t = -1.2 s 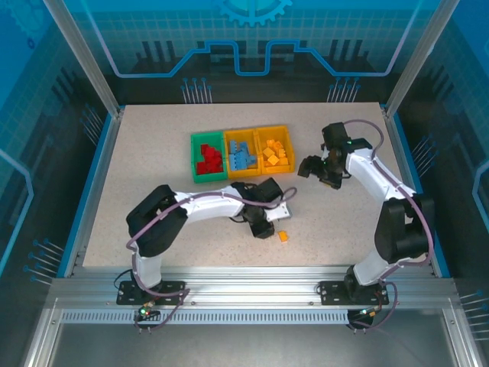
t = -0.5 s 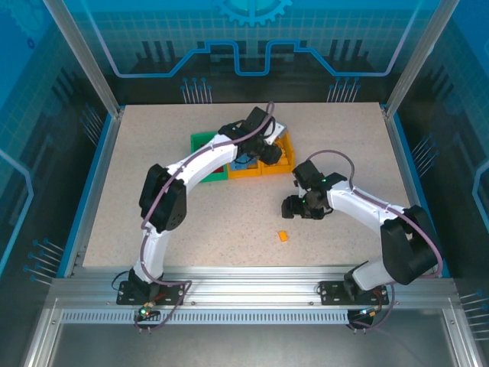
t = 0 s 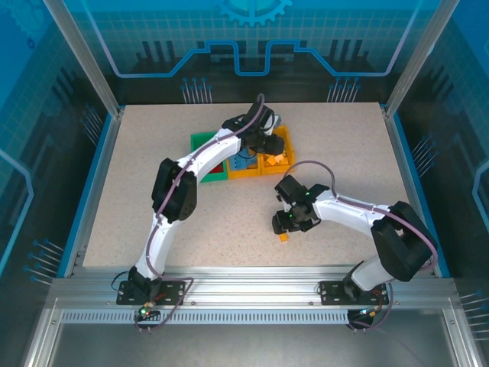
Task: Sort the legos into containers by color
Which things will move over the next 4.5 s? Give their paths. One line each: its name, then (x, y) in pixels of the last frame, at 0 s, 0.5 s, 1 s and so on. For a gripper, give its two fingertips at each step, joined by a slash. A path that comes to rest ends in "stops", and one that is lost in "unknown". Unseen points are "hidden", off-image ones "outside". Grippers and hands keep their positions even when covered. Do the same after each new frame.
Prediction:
small orange lego brick: (283, 236) hidden hidden hidden (281, 151) stops
robot's left gripper: (272, 148)/(280, 149) (266, 146)/(289, 144) (240, 148)/(262, 141) (220, 167)/(243, 160) (205, 179)/(229, 174) (170, 180)/(197, 173) (145, 186)/(173, 182) (156, 176)/(182, 175) stops
robot's right gripper: (278, 229)/(292, 226) (280, 238)/(290, 235) (282, 231)/(287, 230) (282, 170)/(286, 172) (274, 140)/(284, 145) (280, 140)/(304, 147) (325, 175)/(352, 175) (325, 170)/(352, 171) (318, 172)/(344, 170) (317, 171)/(343, 169)

